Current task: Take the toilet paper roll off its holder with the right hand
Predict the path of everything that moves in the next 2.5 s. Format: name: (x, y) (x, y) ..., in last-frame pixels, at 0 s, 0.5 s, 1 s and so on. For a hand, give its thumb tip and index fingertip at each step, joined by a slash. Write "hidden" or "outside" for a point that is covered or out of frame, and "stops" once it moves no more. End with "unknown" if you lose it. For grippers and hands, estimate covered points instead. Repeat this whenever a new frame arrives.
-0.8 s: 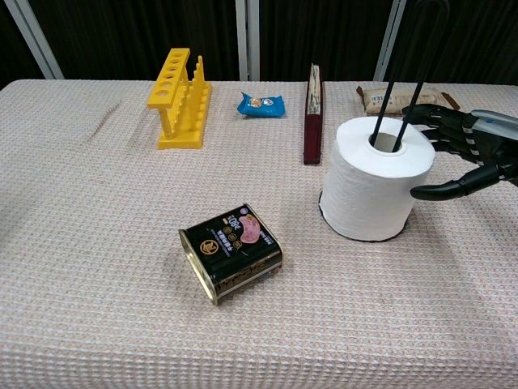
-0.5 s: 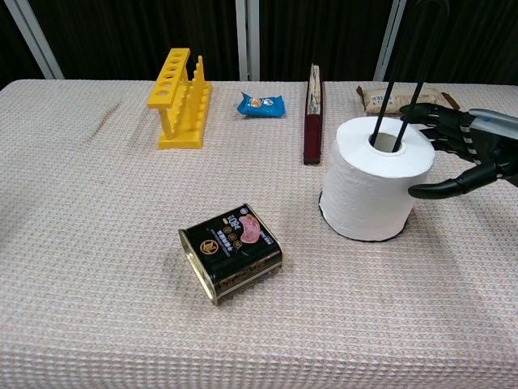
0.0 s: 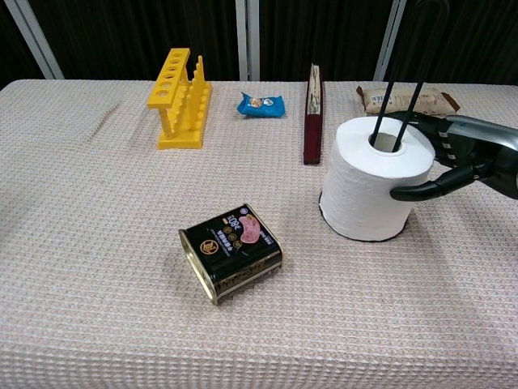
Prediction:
white toilet paper roll: (376, 178) (377, 170) (399, 106) (433, 28) (476, 23) (485, 111)
black wire roll holder: (382, 152) (382, 152) (371, 141) (339, 146) (324, 154) (325, 154)
right robot hand: (391, 194)/(380, 117) (387, 183)/(383, 112) (412, 118)/(423, 47) outside outside (502, 184)/(498, 99)

